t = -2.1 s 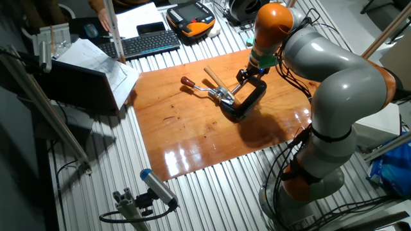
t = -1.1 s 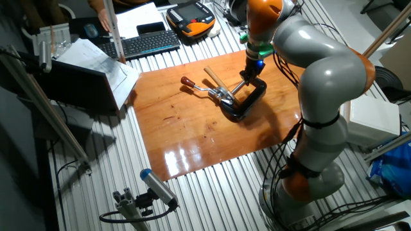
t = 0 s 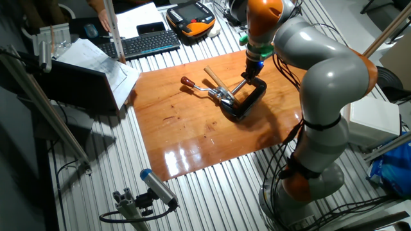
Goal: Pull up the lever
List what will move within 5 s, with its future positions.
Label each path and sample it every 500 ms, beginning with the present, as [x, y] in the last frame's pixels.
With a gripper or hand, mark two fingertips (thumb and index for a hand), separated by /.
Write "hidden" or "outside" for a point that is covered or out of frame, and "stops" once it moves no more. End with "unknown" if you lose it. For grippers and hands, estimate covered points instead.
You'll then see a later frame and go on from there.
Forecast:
gripper: [248, 84]/[248, 84] [248, 84]/[248, 84] [248, 84]/[248, 84] [247, 84]/[247, 84] [234, 81]/[234, 81] [223, 87]/[223, 87] [215, 89]/[215, 89] [215, 89]/[216, 89] [204, 89]/[209, 86] [199, 88]/[204, 85] [201, 87]/[201, 87]

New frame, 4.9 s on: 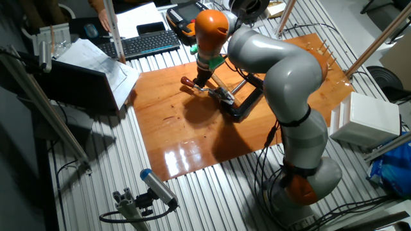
gripper: [200, 87]/[202, 86] [201, 87]/[201, 87] [200, 86]/[200, 86] [186, 81]/[191, 78] [179, 80]/[186, 75] [178, 80]/[185, 75] [177, 82]/[186, 75] [177, 82]/[187, 75] [179, 83]/[187, 77] stops

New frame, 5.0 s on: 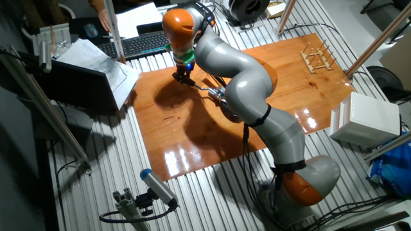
gripper: [181, 82]/[186, 77] [181, 80]/[187, 76] [182, 79]/[188, 74] [183, 79]/[189, 75] [184, 80]/[190, 75] [186, 79]/[191, 75] [186, 79]/[192, 74] [186, 79]/[192, 74] [189, 80]/[195, 75] stops

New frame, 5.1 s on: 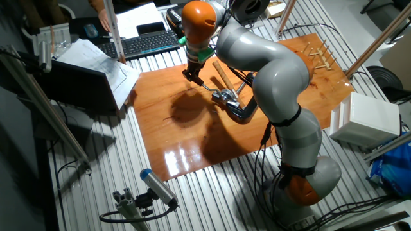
gripper: [190, 80]/[196, 75] [190, 80]/[196, 75] [189, 80]/[195, 76] [186, 79]/[192, 75] [182, 77]/[188, 73] [180, 77]/[186, 72] [181, 77]/[187, 72] stops

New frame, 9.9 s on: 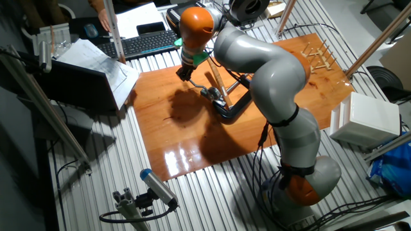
human hand: [112, 25]/[108, 31] [112, 25]/[108, 31] [112, 25]/[108, 31] [112, 25]/[108, 31] [112, 25]/[108, 31] [112, 25]/[108, 31] [113, 25]/[109, 31] [115, 23]/[110, 30] [123, 26]/[118, 33] [155, 46]/[148, 53] [186, 66]/[179, 73]

